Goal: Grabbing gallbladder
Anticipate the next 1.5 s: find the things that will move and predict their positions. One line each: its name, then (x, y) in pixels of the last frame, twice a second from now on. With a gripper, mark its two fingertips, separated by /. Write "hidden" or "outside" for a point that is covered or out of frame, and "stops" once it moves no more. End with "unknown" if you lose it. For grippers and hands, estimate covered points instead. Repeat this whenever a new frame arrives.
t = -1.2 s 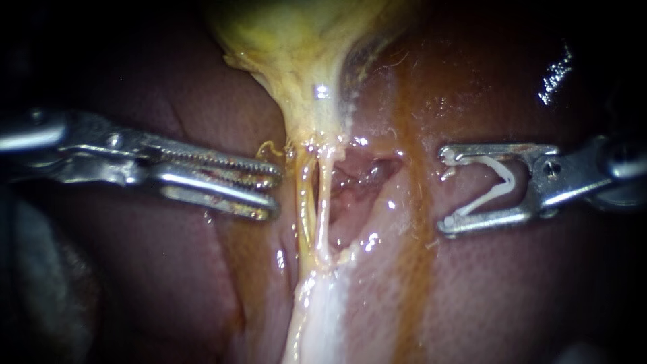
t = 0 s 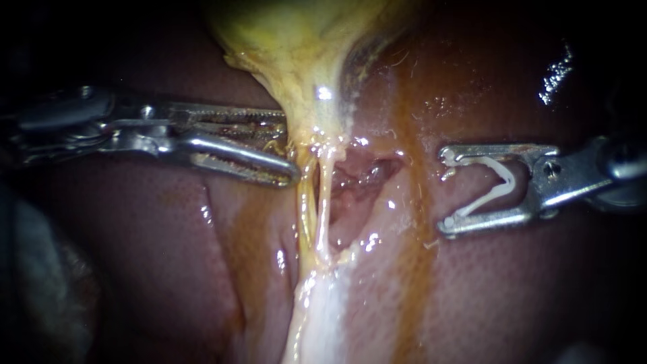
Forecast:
left gripper: (297, 177)/(289, 125) (300, 171)/(296, 144) (286, 157)/(287, 143) (261, 152)/(264, 142)

